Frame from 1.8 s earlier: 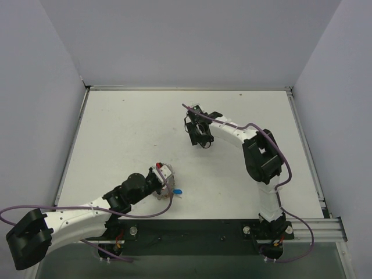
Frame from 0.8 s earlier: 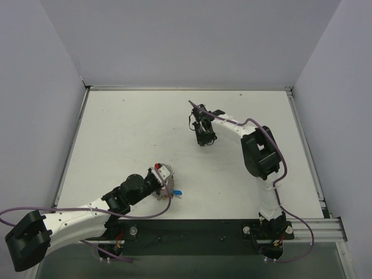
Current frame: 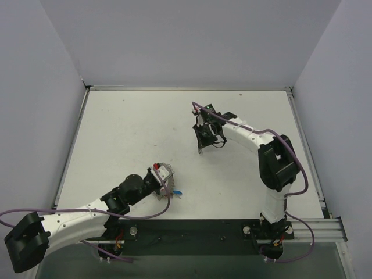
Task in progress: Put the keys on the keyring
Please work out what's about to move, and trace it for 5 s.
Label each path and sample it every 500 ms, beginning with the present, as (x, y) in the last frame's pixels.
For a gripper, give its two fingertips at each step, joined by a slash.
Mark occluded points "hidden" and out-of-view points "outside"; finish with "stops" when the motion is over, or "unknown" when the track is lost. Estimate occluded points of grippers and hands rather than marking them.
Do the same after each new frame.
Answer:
metal disc with keyrings: (165, 182) (165, 182) (165, 183) (166, 183) (166, 183) (166, 182) (166, 181) (170, 178) (176, 181) (181, 186) (182, 189)
black-headed key: (200, 149) (192, 160) (184, 172) (179, 178) (178, 178) (177, 177) (177, 176) (178, 176) (180, 180) (183, 185) (185, 187)
blue-headed key: (177, 193) (177, 194) (177, 195) (178, 195) (178, 196) (178, 196) (177, 195) hidden hidden hidden (187, 206)
robot's left gripper: (171, 173)/(171, 173) (172, 175)/(172, 175) (173, 176)/(173, 176) (174, 176)/(174, 176) (174, 176)/(174, 176) (174, 175)/(174, 175) (173, 175)/(173, 175) (174, 172)/(174, 172) (175, 175)/(175, 175) (180, 181)/(180, 181) (181, 183)/(181, 183)
robot's right gripper: (199, 148)/(201, 148) (191, 160)/(192, 158) (184, 170)/(184, 169) (179, 178)/(180, 177) (177, 177)/(178, 176) (177, 176)/(177, 175) (177, 175)/(177, 174) (180, 177)/(184, 170) (184, 171)/(188, 160) (187, 181)/(187, 166) (186, 181)/(185, 171)

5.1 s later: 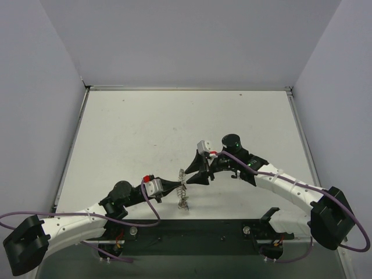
metal disc with keyrings: (183, 189) (183, 188) (183, 189) (183, 188) (183, 188) (183, 188) (183, 188) (188, 188) (192, 188) stops
black-headed key: (185, 187) (184, 186) (184, 186) (185, 186) (185, 187) (185, 187) (187, 189) (191, 187) (195, 188) stops
robot's left gripper: (181, 183)/(181, 183) (181, 182)/(181, 182) (181, 183)/(181, 183) (181, 182)/(181, 182) (181, 182)/(181, 182) (181, 182)/(181, 182) (182, 182)/(182, 182) (181, 165)/(185, 177) (187, 169)/(190, 182) (190, 182)/(191, 190) (188, 179)/(189, 185)
robot's right gripper: (186, 182)/(185, 173) (185, 186)/(183, 179) (184, 188)/(182, 182) (184, 186)/(183, 179) (184, 187)/(183, 176) (184, 185)/(183, 180) (184, 184)/(184, 182) (189, 184)/(189, 181) (193, 184)/(193, 181) stops

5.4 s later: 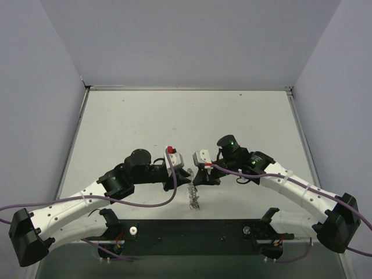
metal disc with keyrings: (192, 188) (192, 189) (192, 188) (190, 190) (188, 190) (185, 186) stops
black-headed key: (195, 189) (195, 189) (195, 188) (194, 188) (191, 188) (188, 183) (188, 182) (189, 182) (189, 181) (188, 182) (188, 185)
robot's left gripper: (189, 175)/(191, 180) (191, 177)/(192, 182) (191, 180)/(192, 184) (193, 182)/(193, 182) (188, 183)/(188, 183) (185, 178)/(185, 178) stops
robot's right gripper: (193, 185)/(193, 182) (194, 184)/(193, 182) (194, 184)/(193, 181) (194, 185)/(193, 179) (197, 173)/(202, 155) (195, 174)/(198, 162) (193, 178)/(193, 169) (190, 180)/(190, 173) (189, 179)/(189, 176) (191, 184)/(191, 175) (197, 192)/(195, 176)

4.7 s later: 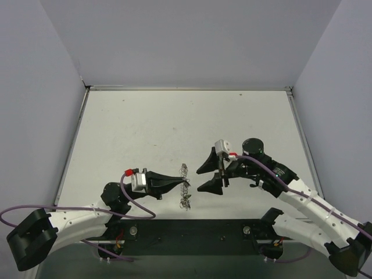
black-headed key: (188, 184) (188, 186) (189, 186) (189, 185) (189, 186) (191, 188) stops
robot's right gripper: (197, 189)/(196, 172) (195, 189)/(193, 174) (192, 187)/(191, 177) (191, 184)/(190, 179) (191, 184)/(190, 181) (191, 186)/(190, 183) (196, 187)/(195, 171) (192, 182)/(192, 172) (190, 184)/(190, 176) (189, 183)/(189, 181) (190, 182)/(190, 180)

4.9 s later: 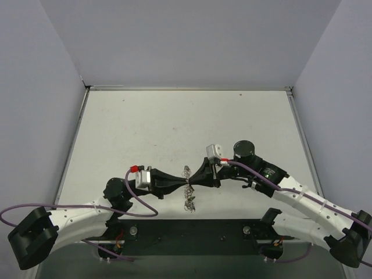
metal disc with keyrings: (188, 188) (194, 190) (195, 191) (194, 193) (194, 192) (195, 192) (195, 190) (194, 189) (192, 187) (190, 182) (190, 182)
black-headed key: (191, 189) (196, 192) (198, 193) (199, 194) (198, 194) (199, 194) (198, 198) (198, 198) (199, 194) (198, 190) (196, 191)
robot's left gripper: (187, 179)/(187, 181) (184, 164)/(186, 178) (188, 174)/(189, 184) (191, 182)/(191, 189) (194, 182)/(194, 187) (195, 180)/(195, 185) (195, 182)/(195, 182) (194, 180)/(194, 180) (190, 177)/(190, 177) (188, 174)/(188, 174) (188, 173)/(188, 173)
robot's right gripper: (189, 182)/(189, 180) (194, 185)/(194, 183) (196, 186)/(195, 183) (196, 188)/(196, 185) (196, 187)/(195, 185) (196, 187)/(196, 184) (196, 185)/(196, 183) (196, 184)/(195, 179) (200, 178)/(203, 162) (194, 177)/(196, 170) (193, 175)/(194, 172)

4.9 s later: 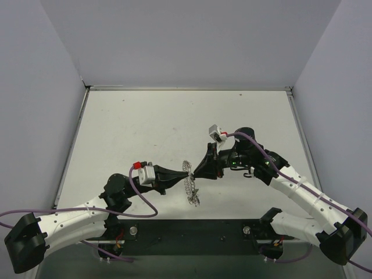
metal disc with keyrings: (190, 183) (190, 182) (189, 182) (188, 184) (189, 180) (194, 167) (195, 159) (189, 160) stops
black-headed key: (196, 191) (193, 192) (192, 192) (194, 193) (192, 192) hidden hidden hidden hidden (188, 167) (188, 167)
robot's left gripper: (188, 173)/(188, 173) (188, 174)/(188, 174) (189, 174)/(189, 174) (190, 175)/(190, 175) (188, 174)/(188, 174) (192, 166)/(192, 166) (200, 149)/(200, 149) (189, 170)/(189, 170) (180, 157)/(193, 169) (175, 140)/(190, 146) (161, 148)/(176, 149)
robot's right gripper: (194, 175)/(194, 172) (193, 176)/(193, 174) (192, 178)/(192, 176) (191, 180)/(191, 176) (197, 182)/(197, 168) (198, 181)/(200, 167) (200, 182)/(203, 168) (200, 183)/(204, 169) (199, 183)/(204, 166) (202, 164)/(215, 152) (227, 146)/(247, 146)

